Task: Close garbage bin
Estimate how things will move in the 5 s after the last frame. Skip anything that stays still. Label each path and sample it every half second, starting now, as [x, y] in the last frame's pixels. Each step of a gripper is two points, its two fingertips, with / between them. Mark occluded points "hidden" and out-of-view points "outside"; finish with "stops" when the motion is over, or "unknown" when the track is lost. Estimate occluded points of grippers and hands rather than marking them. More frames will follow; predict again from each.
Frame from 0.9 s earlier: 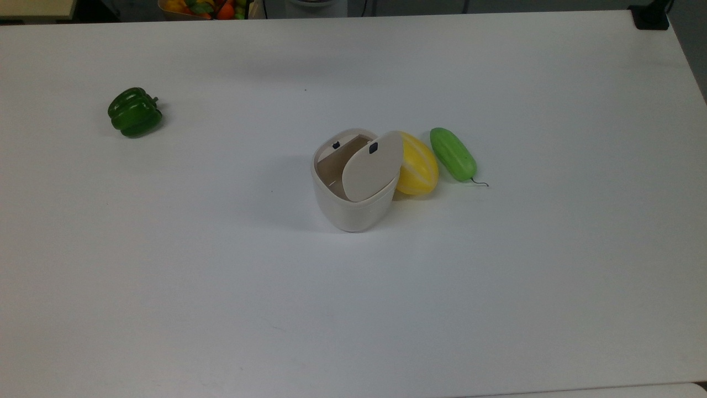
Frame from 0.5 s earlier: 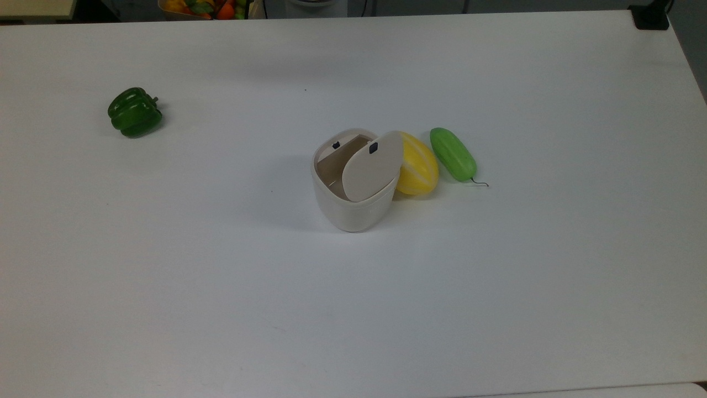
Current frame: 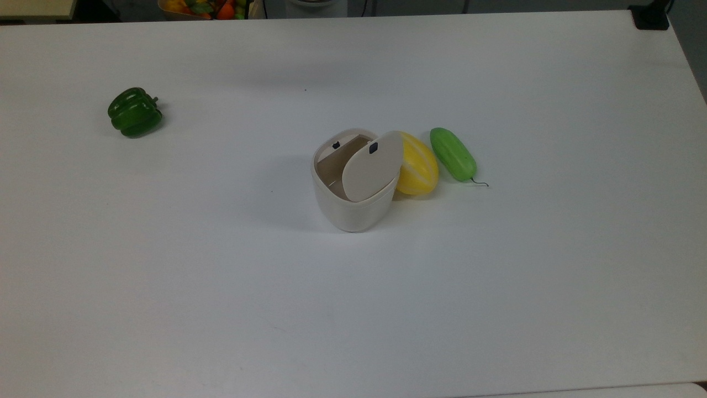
gripper: outside/[213, 1] [182, 10]/[206, 9] [206, 10]/[206, 10] [213, 11]/[213, 11] [244, 28]/[245, 28] [270, 54]/[270, 54] [283, 62]/[283, 62] [300, 91]/[301, 91] [355, 128]/[355, 128] [384, 154]/[385, 154] [385, 152]/[385, 152]

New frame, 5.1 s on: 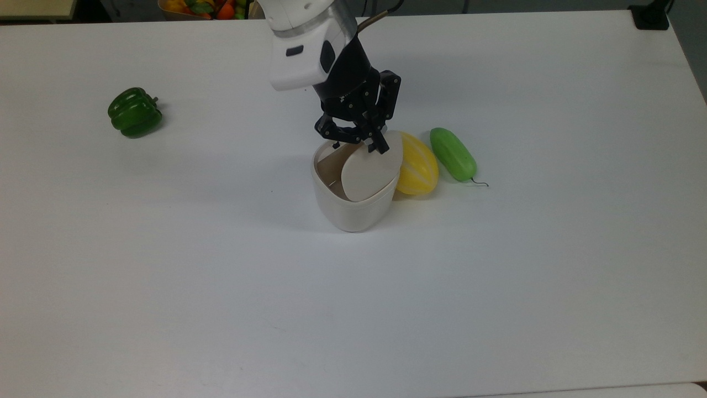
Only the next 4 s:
white garbage bin lid: [372, 166] [364, 162] [358, 161] stops
gripper: [386, 150]/[386, 150] [373, 138]/[374, 138] [357, 142]/[357, 142] [356, 151]/[356, 151] [356, 152]/[356, 152] [321, 145]/[325, 143] [265, 80]/[271, 79] [208, 33]/[227, 32] outside

